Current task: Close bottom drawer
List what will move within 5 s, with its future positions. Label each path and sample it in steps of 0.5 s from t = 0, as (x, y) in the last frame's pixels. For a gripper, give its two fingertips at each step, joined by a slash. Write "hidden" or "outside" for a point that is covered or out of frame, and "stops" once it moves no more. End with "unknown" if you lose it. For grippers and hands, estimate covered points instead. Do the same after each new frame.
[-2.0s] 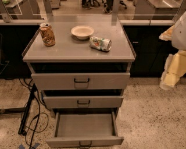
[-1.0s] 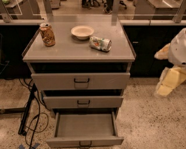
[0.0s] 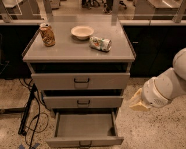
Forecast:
robot gripper with yellow fingers: (130, 101)/(130, 107) (130, 102)/(129, 108) (125, 107)/(124, 112) (118, 112)/(117, 117) (113, 118)/(112, 120) (111, 120)/(111, 123) (107, 129)/(106, 131) (103, 136)/(103, 139) (103, 138)/(103, 141) (106, 135)/(105, 138) (105, 137)/(104, 140)

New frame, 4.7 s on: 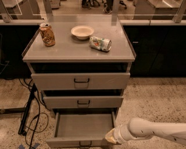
gray drawer with black handle: (85, 129) (85, 129) (85, 129) (85, 129) (85, 129) (85, 129) (85, 129) (85, 127) (86, 123) (86, 118) (85, 115)
robot gripper with yellow fingers: (106, 135)/(105, 138) (105, 138)/(104, 140) (105, 140)/(104, 142) (105, 141)/(104, 143) (104, 140)/(103, 143) (104, 140)/(103, 143) (104, 140)/(103, 143) (104, 138)/(102, 143) (105, 131)/(100, 143) (104, 129)/(99, 141) (101, 127)/(100, 129)

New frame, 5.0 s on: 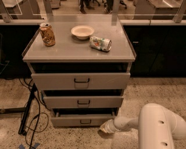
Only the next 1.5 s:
robot gripper with yellow fingers: (101, 127)/(100, 129) (100, 123)/(100, 125) (101, 120)/(98, 127) (105, 116)/(97, 132)

